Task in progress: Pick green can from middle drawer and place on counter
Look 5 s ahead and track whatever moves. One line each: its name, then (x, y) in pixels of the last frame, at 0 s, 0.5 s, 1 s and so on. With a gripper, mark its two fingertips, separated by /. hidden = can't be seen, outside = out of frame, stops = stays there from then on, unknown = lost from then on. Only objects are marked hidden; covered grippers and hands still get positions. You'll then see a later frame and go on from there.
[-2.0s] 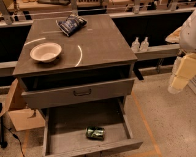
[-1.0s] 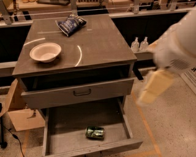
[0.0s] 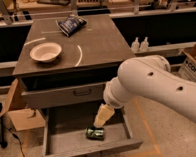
robot gripper: (97, 126)/(104, 87) (94, 131)/(104, 95) (90, 138)/(103, 109) (90, 139)/(102, 112) (89, 140)/(101, 114) (89, 141)/(99, 116) (88, 140)/(97, 115) (88, 141)/(96, 115) (89, 143)/(95, 117) (89, 141)/(93, 121) (89, 139)/(91, 126)

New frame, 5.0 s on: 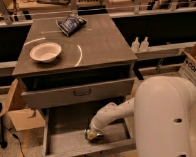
green soda can: (94, 134) (94, 133) (98, 129) (104, 122) (110, 111) (116, 92) (117, 86) (119, 74) (115, 61) (108, 51) (102, 43)
robot gripper: (89, 139)/(91, 126) (88, 139)/(91, 126) (91, 133)/(97, 120) (96, 125)/(104, 112) (100, 113)/(111, 100) (106, 94)/(118, 81) (107, 88)/(120, 74) (108, 75)/(122, 62) (104, 60)/(119, 49) (98, 47)/(114, 38) (92, 39)/(108, 32)

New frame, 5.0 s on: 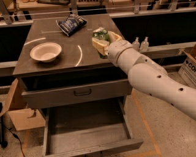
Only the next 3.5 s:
green soda can: (102, 43) (94, 39) (88, 38) (87, 41) (88, 44) (89, 45) stops
robot gripper: (92, 39)/(108, 32) (85, 35)/(100, 29) (80, 34)/(95, 29) (79, 38)/(93, 33) (79, 40)/(94, 34) (80, 42)/(96, 36) (77, 50)/(110, 37) (85, 55)/(121, 40)

